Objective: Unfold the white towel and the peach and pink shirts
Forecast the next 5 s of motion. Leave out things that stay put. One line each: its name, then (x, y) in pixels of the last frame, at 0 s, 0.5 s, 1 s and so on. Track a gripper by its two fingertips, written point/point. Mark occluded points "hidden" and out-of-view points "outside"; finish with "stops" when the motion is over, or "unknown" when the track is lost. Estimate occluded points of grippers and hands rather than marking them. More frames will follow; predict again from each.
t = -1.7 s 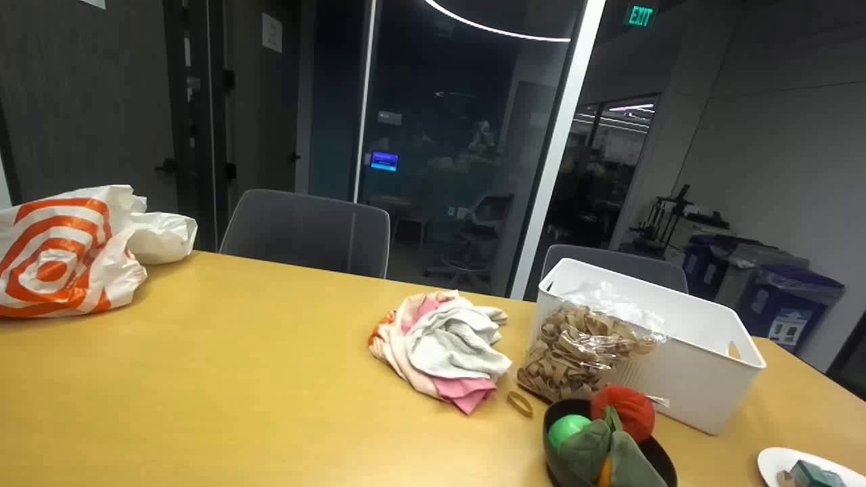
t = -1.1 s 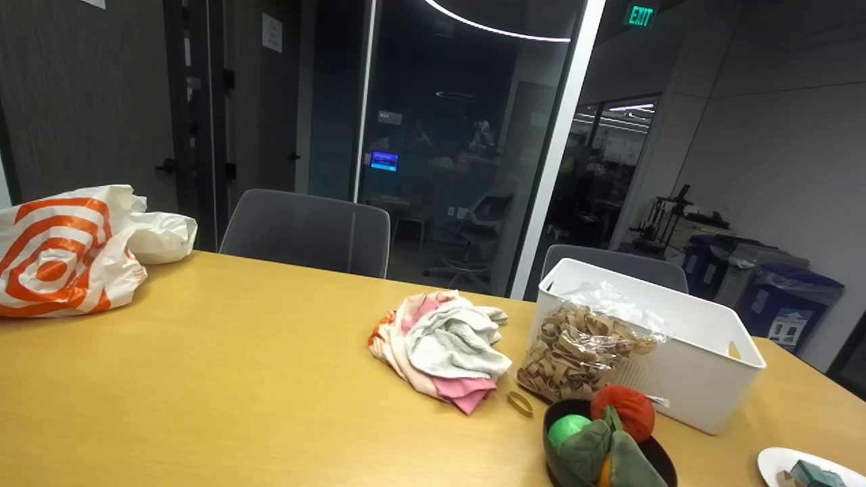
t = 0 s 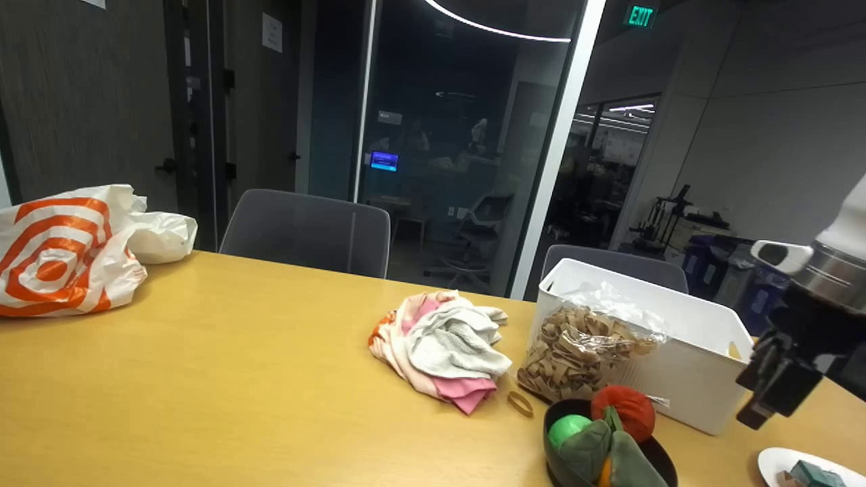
gripper: (748, 387)/(751, 424) (627, 354)/(632, 392) (552, 325)/(558, 366) (508, 350)/(513, 395) (500, 352)/(504, 395) (476, 338)/(478, 384) (480, 318)/(478, 358) (463, 315)/(459, 353) (456, 318)/(453, 339) (462, 322)/(460, 341) (460, 327)/(459, 353)

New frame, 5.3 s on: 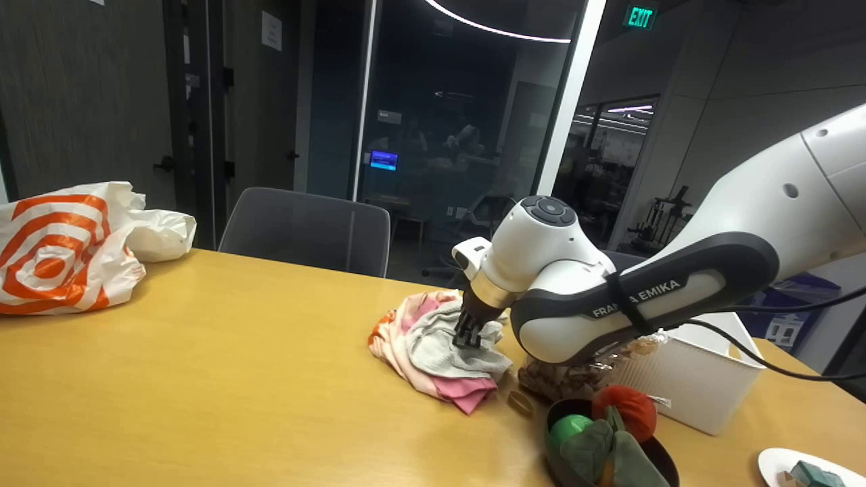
white towel: (456, 342) (456, 340) (456, 325) (452, 327) (451, 329) (451, 329) (451, 329) (451, 330) (451, 329) (445, 304) (440, 307)
gripper: (457, 333)/(456, 344) (456, 330)/(456, 332) (461, 280)/(460, 283) (466, 242)/(464, 244) (458, 222)/(455, 226) (483, 275)/(477, 303) (451, 311)/(446, 349) (459, 319)/(456, 353) (449, 318)/(446, 330) (445, 281)/(444, 284) (424, 219)/(423, 221)

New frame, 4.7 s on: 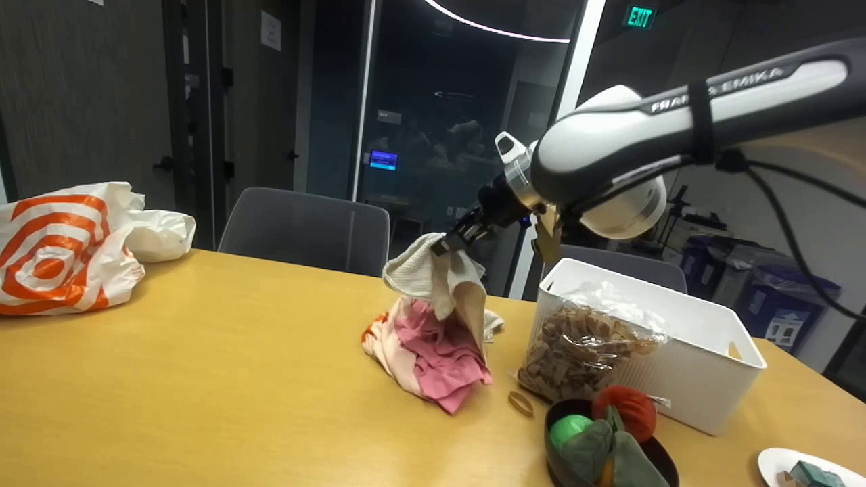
white towel: (441, 284) (439, 327) (444, 383) (454, 430) stops
gripper: (437, 250)/(436, 252) (425, 241)/(424, 241) (434, 348)/(435, 348) (447, 427)/(449, 428) outside (466, 400)/(489, 438) (444, 314)/(448, 355) (440, 303)/(426, 340) (449, 318)/(424, 349) (443, 323)/(415, 353) (451, 331)/(435, 346)

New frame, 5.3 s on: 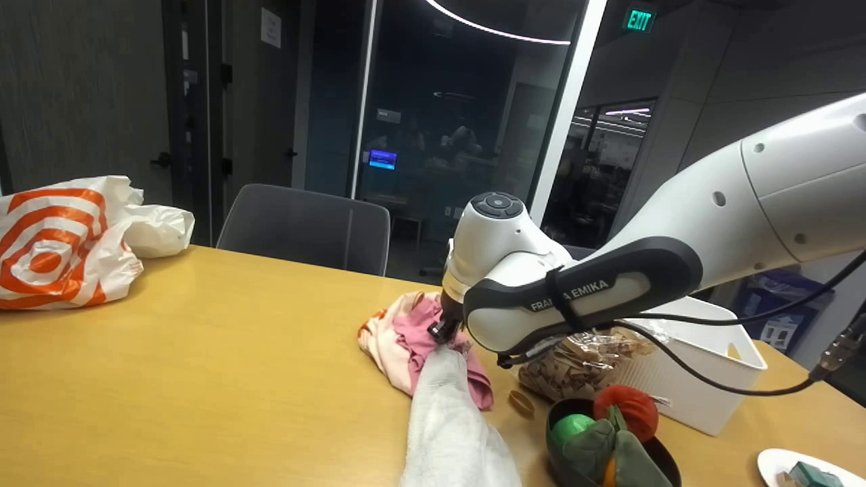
pink shirt: (441, 350) (441, 344) (441, 327) (443, 306) (460, 290) (481, 282) (472, 293) (468, 322) (470, 369) (469, 413) (451, 425)
gripper: (450, 337)/(443, 343) (452, 318)/(449, 319) (462, 278)/(459, 279) (463, 239)/(461, 240) (487, 202)/(485, 202) (494, 174)/(491, 175) (483, 197)/(483, 198) (499, 240)/(500, 241) (506, 327)/(508, 327) (534, 406)/(539, 406) (499, 365)/(528, 370)

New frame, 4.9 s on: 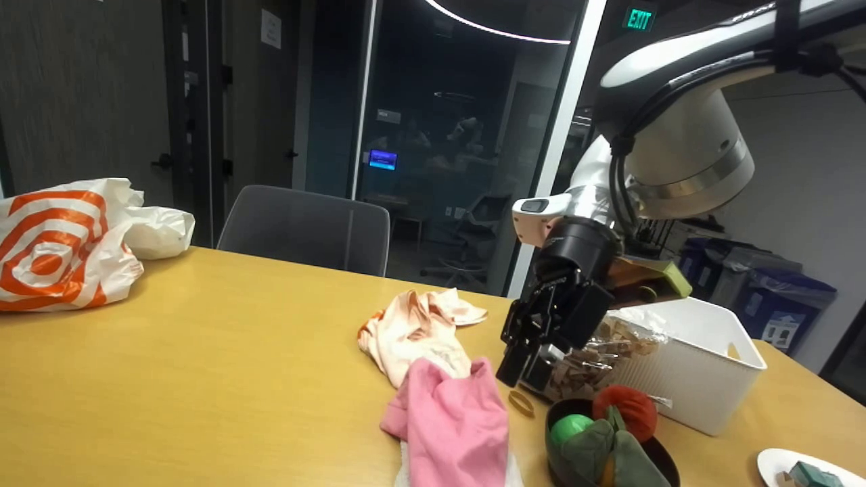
gripper: (509, 388)/(534, 391) (463, 311)/(485, 329) (415, 291)/(411, 325) (408, 276)/(401, 316) (416, 263)/(412, 301) (407, 284)/(404, 320) (408, 297)/(406, 333) (405, 305)/(406, 340) (404, 313)/(404, 330) (407, 321)/(407, 323) (411, 298)/(411, 301)

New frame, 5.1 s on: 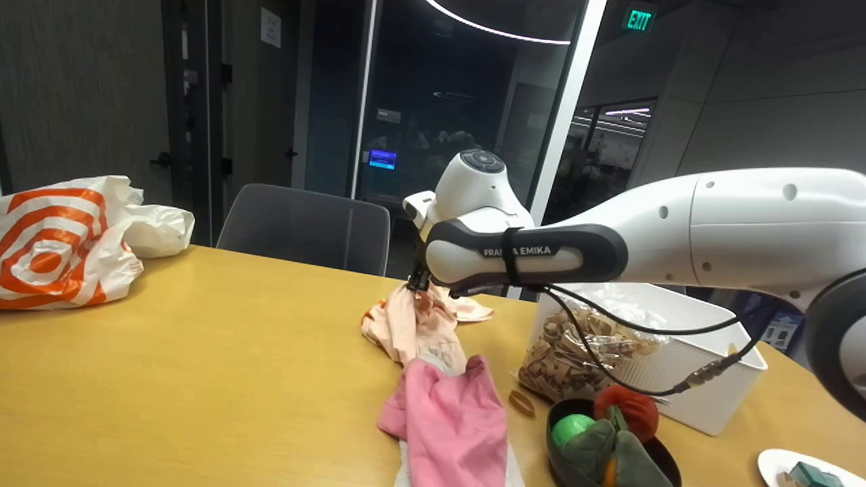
peach shirt: (419, 325) (419, 326) (419, 326) (419, 326) (419, 327) (419, 329) (420, 329) (421, 325) (422, 322) (428, 312) (438, 299)
gripper: (413, 286)/(412, 289) (418, 233)/(417, 236) (428, 240)/(425, 255) (416, 273)/(415, 305) (398, 292)/(401, 326) (395, 307)/(403, 341) (400, 319)/(407, 340) (407, 327)/(408, 329) (409, 306)/(410, 309) (420, 268)/(420, 270) (445, 231)/(445, 234)

